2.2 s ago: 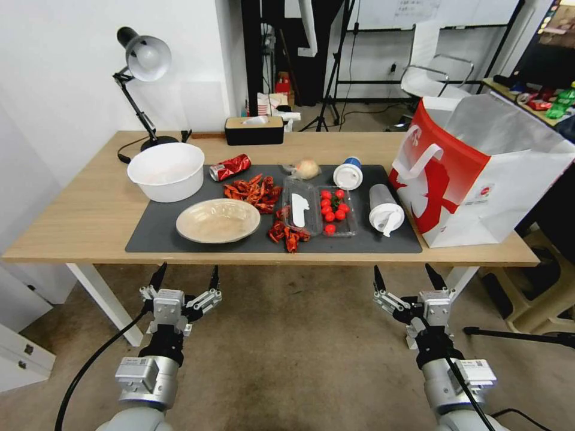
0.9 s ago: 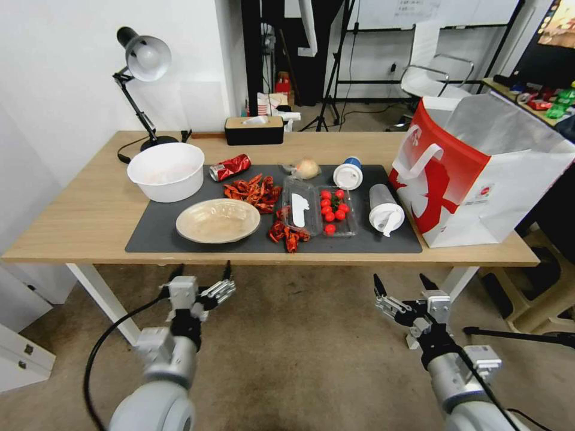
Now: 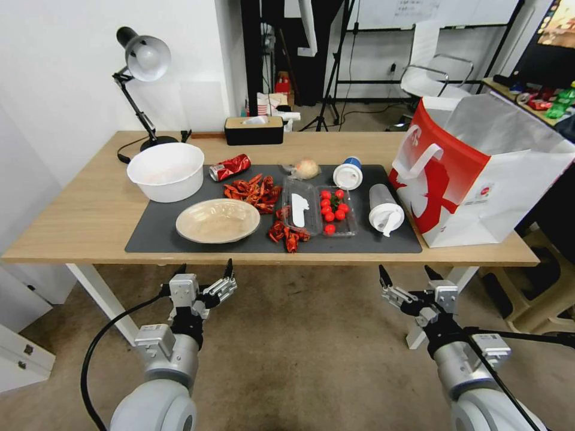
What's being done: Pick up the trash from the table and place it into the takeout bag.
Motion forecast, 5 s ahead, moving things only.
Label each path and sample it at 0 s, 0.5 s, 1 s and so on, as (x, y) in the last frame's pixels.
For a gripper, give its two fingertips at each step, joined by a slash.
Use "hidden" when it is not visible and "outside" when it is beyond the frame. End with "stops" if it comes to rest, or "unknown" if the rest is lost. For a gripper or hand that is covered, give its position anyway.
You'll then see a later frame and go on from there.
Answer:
clear plastic cup with white lid: (385, 208) (385, 208) (385, 208) (385, 208) (385, 208) (385, 208) (385, 208) (383, 204) (374, 184) (421, 112) (468, 96)
robot's left gripper: (187, 264)/(231, 260) (181, 266)/(225, 261) (191, 270)/(234, 267) (186, 270)/(229, 266) (184, 270)/(227, 266) (183, 271)/(226, 266) (182, 272)/(226, 267) (181, 271)/(225, 266) (181, 270)/(224, 266) (177, 268)/(221, 263) (176, 266)/(220, 261)
robot's right gripper: (425, 266)/(382, 266) (421, 233)/(377, 237) (407, 201)/(366, 206) (408, 183)/(370, 183) (406, 199)/(368, 195) (406, 206)/(368, 201) (405, 213)/(368, 207) (402, 218)/(373, 212) (390, 198)/(361, 196) (424, 116)/(391, 120) (496, 108)/(456, 105)

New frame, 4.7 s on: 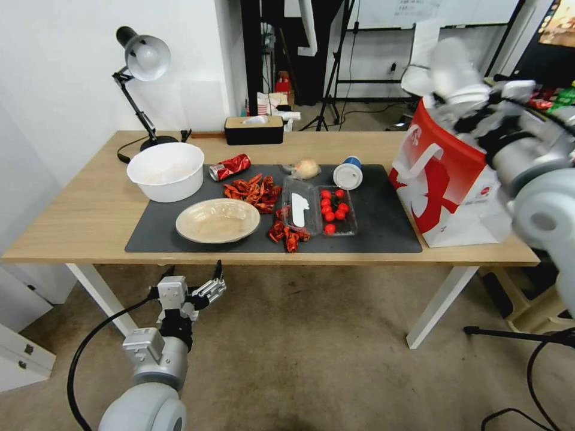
clear plastic cup with white lid: (458, 75) (474, 109) hidden hidden hidden hidden hidden hidden hidden hidden hidden
robot's left gripper: (176, 266)/(220, 261) (176, 266)/(219, 261) (174, 264)/(217, 259) (174, 249)/(218, 246) (167, 252)/(213, 252) (168, 257)/(214, 257) (169, 261)/(214, 260) (170, 261)/(216, 262) (169, 259)/(215, 259) (164, 257)/(211, 256) (163, 258)/(209, 257)
robot's right gripper: (480, 91)/(443, 91) (498, 114)/(450, 109) (481, 110)/(433, 106) (417, 146)/(376, 157) (420, 236)/(380, 243) (409, 262)/(372, 265) (406, 266)/(370, 267) (404, 265)/(367, 266) (377, 215)/(341, 220) (355, 174)/(318, 176) (360, 157)/(323, 159)

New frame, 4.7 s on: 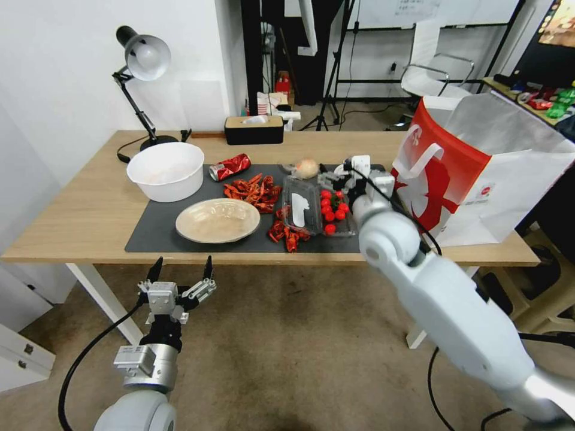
blue paper cup with white lid: (349, 173) hidden hidden hidden hidden hidden hidden hidden (371, 127) (450, 87) (489, 85)
robot's right gripper: (359, 163)/(321, 164) (357, 156)/(321, 157) (354, 152)/(321, 152) (361, 154)/(329, 153) (369, 162)/(337, 161) (369, 171)/(338, 170) (370, 176)/(339, 174) (367, 168)/(344, 167) (381, 136)/(353, 139) (476, 88)/(437, 91) (508, 101)/(462, 100)

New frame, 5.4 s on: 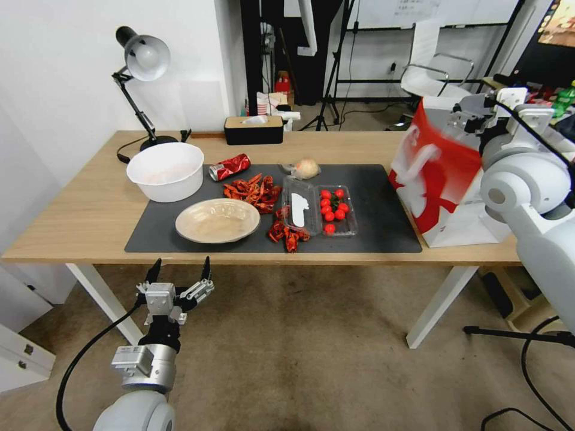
robot's right gripper: (509, 104)/(456, 103) (458, 90)/(411, 89) (413, 179)/(373, 185) (411, 262)/(374, 262) (408, 268)/(372, 267) (407, 264)/(370, 264) (374, 212)/(337, 216) (334, 156)/(299, 162) (320, 130)/(287, 135) (316, 144)/(285, 146) (318, 150)/(289, 155)

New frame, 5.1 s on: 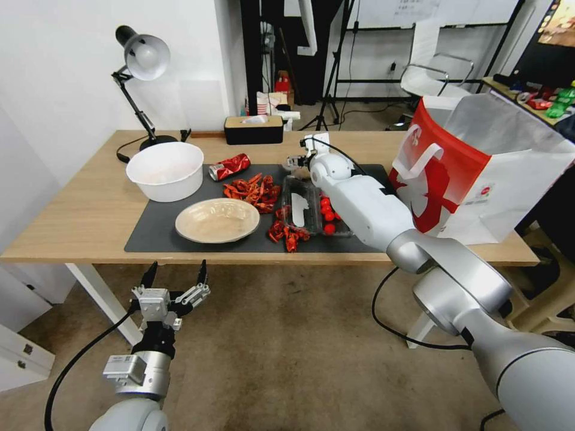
bun in plastic wrapper: (305, 169) (305, 169) (305, 169) (307, 169) (318, 115) (413, 82) (444, 101) hidden hidden hidden hidden
robot's right gripper: (319, 151)/(291, 155) (319, 154)/(290, 159) (320, 158)/(296, 162) (315, 162)/(307, 163) (324, 106)/(323, 106) (436, 70)/(434, 70) (467, 91)/(454, 90) (480, 98)/(439, 97) (471, 88)/(422, 85) (430, 150)/(386, 153) (427, 237)/(385, 239)

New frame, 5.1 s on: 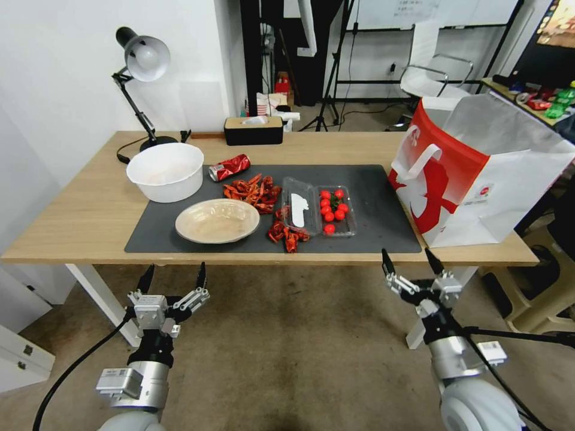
beige oval paper plate: (217, 221) (217, 221) (217, 221) (217, 221) (217, 221) (217, 221) (218, 221) (220, 221) (241, 199) (286, 139) (323, 92)
robot's left gripper: (156, 265)/(203, 264) (156, 267)/(203, 265) (156, 266)/(203, 264) (163, 263)/(201, 251) (186, 266)/(202, 237) (187, 255)/(202, 227) (192, 245)/(205, 220) (197, 234)/(203, 224) (198, 218)/(198, 218) (231, 134)/(231, 134) (325, 89)/(325, 89)
robot's right gripper: (426, 247)/(385, 248) (424, 267)/(385, 268) (425, 264)/(386, 265) (426, 263)/(386, 265) (419, 256)/(380, 259) (416, 255)/(377, 258) (415, 255)/(375, 259) (415, 256)/(376, 259) (415, 256)/(376, 259) (416, 257)/(376, 261) (428, 258)/(386, 260)

